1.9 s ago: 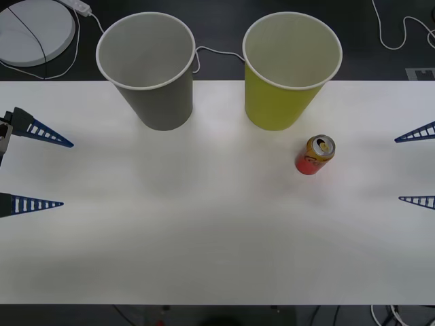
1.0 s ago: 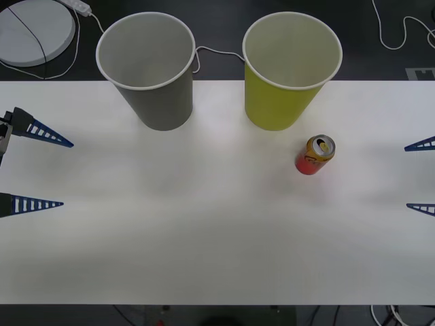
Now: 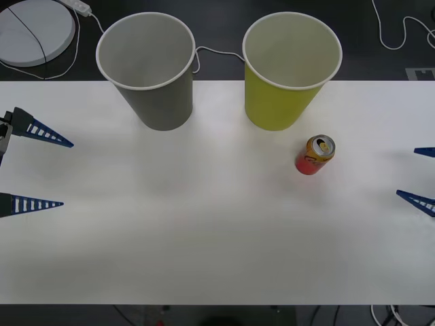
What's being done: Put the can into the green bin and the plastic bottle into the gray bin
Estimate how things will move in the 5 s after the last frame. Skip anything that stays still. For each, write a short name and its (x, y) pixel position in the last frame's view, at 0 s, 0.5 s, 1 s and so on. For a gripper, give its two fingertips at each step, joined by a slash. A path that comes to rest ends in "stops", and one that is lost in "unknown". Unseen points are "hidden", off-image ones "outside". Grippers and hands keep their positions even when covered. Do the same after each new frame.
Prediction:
red and yellow Coca-Cola can: (315, 155) (315, 155) (315, 155) (315, 155) (315, 155) (315, 155) (317, 155) (319, 155) (322, 154) (336, 156) (355, 152)
robot's right gripper: (400, 192)/(415, 153) (381, 193)/(402, 158) (354, 190)/(377, 160) (328, 188)/(351, 158) (308, 178)/(332, 150) (293, 169)/(317, 142) (288, 165)/(311, 140) (296, 155)/(302, 148) (302, 156)/(308, 149) (321, 162)/(325, 154) (339, 160)/(343, 152)

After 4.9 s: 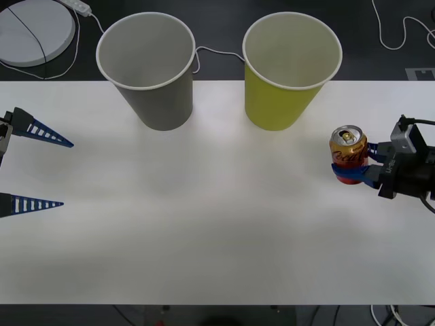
red and yellow Coca-Cola can: (349, 155) (371, 145) (393, 118) (391, 76) (365, 49) (333, 27) (316, 23) hidden hidden hidden (270, 90)
robot's right gripper: (333, 162)/(337, 153) (354, 154)/(358, 146) (372, 134)/(377, 126) (372, 88)/(379, 80) (353, 60)/(359, 53) (321, 37)/(328, 30) (303, 38)/(313, 29) (297, 48)/(326, 16) (325, 37)/(351, 6) (367, 65)/(382, 25) (399, 115)/(405, 62)

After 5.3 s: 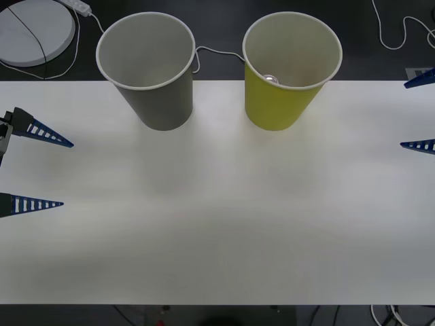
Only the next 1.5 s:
robot's right gripper: (404, 144)/(406, 89) (407, 170)/(408, 117) (402, 183)/(402, 130) (391, 198)/(391, 144)

